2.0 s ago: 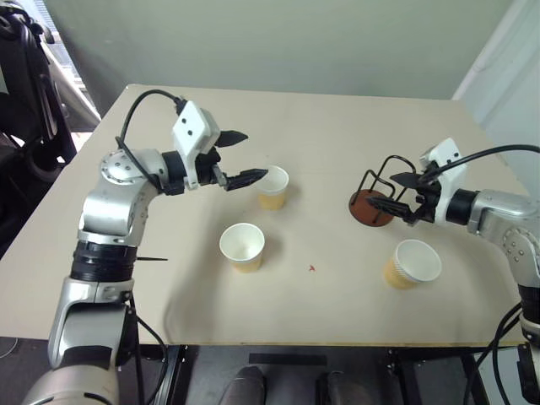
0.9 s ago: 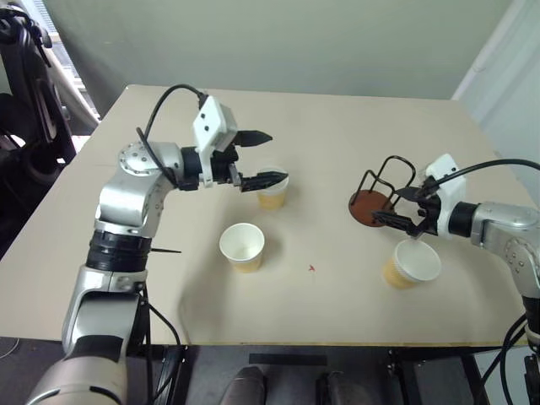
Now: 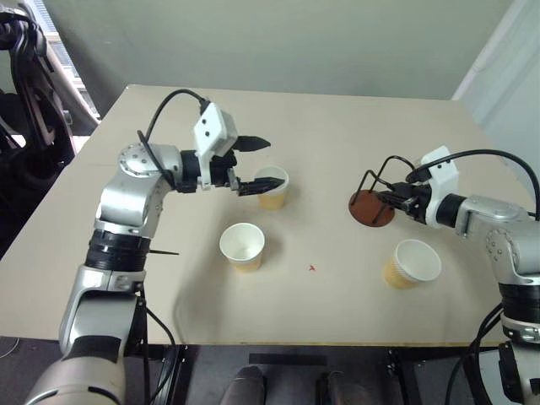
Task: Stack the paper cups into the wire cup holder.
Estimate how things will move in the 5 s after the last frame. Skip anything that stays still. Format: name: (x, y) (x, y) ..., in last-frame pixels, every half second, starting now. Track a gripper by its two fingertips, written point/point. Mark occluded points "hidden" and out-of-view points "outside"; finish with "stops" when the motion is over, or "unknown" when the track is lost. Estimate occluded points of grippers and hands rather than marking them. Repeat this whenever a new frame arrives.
wire cup holder with wooden base: (379, 194) (351, 205) (332, 218) (326, 236) stops
tan paper cup: (412, 264) (412, 264) (412, 264) (412, 264) (412, 264) (412, 264) (412, 264) (412, 264) (408, 267) (404, 267) (387, 225)
left gripper: (271, 144)/(284, 181) (266, 160)/(274, 197) (260, 173)/(264, 211) (263, 174)/(266, 211) (263, 172)/(267, 210) (271, 173)/(272, 211) (283, 176)/(283, 215) stops
right gripper: (387, 186)/(375, 194) (359, 198)/(353, 205) (339, 214)/(336, 221) (328, 232)/(331, 240) (337, 228)/(335, 249) (366, 240)/(360, 265) (390, 258)/(383, 284) (411, 256)/(402, 280) (394, 271)/(386, 294) (402, 268)/(390, 279) (387, 231)/(374, 244)

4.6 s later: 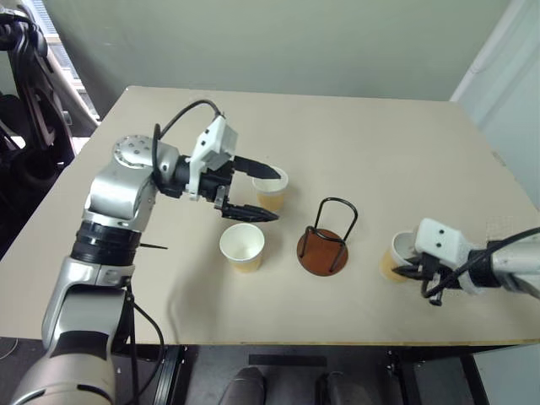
tan paper cup: (406, 256) (382, 218) (360, 189) (345, 205) (328, 234) stops
tan paper cup: (271, 187) (271, 187) (271, 187) (271, 187) (271, 187) (271, 187) (271, 187) (271, 187) (271, 186) (273, 178) (279, 167)
left gripper: (281, 177)/(279, 218) (283, 178)/(281, 218) (285, 178)/(282, 218) (283, 177)/(282, 217) (281, 177)/(279, 217) (266, 173)/(263, 212) (251, 170)/(247, 207) (254, 171)/(250, 202) (262, 177)/(259, 198) (265, 176)/(267, 190) (270, 170)/(277, 179)
right gripper: (404, 259)/(391, 270) (383, 224)/(369, 237) (363, 198)/(348, 213) (347, 206)/(336, 223) (328, 203)/(326, 234) (324, 187)/(318, 221) (321, 171)/(310, 208) (324, 170)/(312, 207) (332, 176)/(319, 212) (346, 187)/(335, 222) (359, 198)/(348, 231)

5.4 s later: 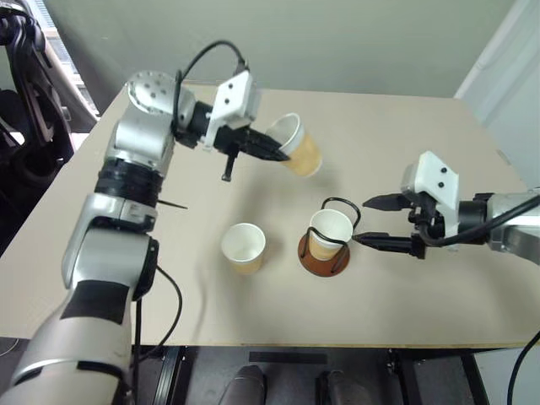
tan paper cup: (294, 145) (329, 155) (321, 185) (325, 194) (328, 201) (331, 216) (334, 227) stops
left gripper: (283, 147)/(291, 159) (310, 150)/(319, 168) (307, 181)/(311, 198) (313, 190)/(316, 206) (321, 193)/(316, 212) (335, 191)/(315, 219) (354, 176)/(323, 218) (306, 172)/(283, 217) (280, 191)/(258, 238) (265, 210)/(242, 256) (256, 224)/(231, 268)
right gripper: (362, 204)/(351, 237) (369, 220)/(360, 253) (369, 219)/(359, 252) (368, 218)/(358, 251) (368, 217)/(358, 251) (368, 217)/(358, 249) (368, 214)/(356, 246) (358, 198)/(345, 231) (340, 188)/(330, 224) (341, 208)/(344, 249) (341, 208)/(344, 248)

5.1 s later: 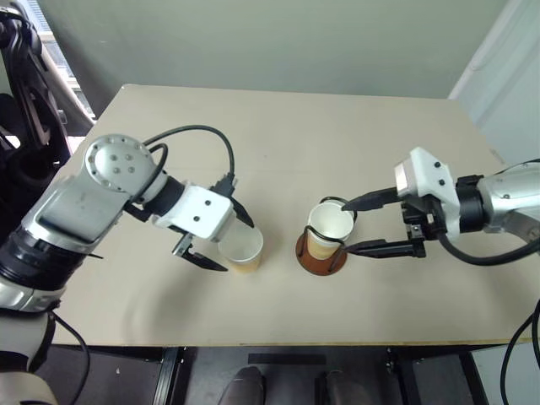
tan paper cup: (243, 247) (243, 247) (243, 247) (260, 229) (282, 206) (303, 187) (323, 183) (337, 193) (336, 202) (339, 216) (338, 224)
left gripper: (254, 227)/(229, 270) (251, 235)/(226, 276) (250, 248)/(232, 275) (262, 235)/(256, 251) (277, 211)/(277, 227) (293, 191)/(297, 207) (314, 187)/(316, 203) (327, 197)/(327, 213) (327, 205)/(325, 219) (349, 193)/(335, 215) (347, 153)/(334, 185)
right gripper: (341, 208)/(343, 248) (339, 213)/(343, 252) (339, 211)/(342, 249) (345, 216)/(346, 254) (351, 223)/(350, 259) (357, 229)/(354, 265) (358, 233)/(355, 268) (363, 234)/(359, 268) (364, 232)/(358, 267) (363, 229)/(358, 263) (374, 221)/(367, 253)

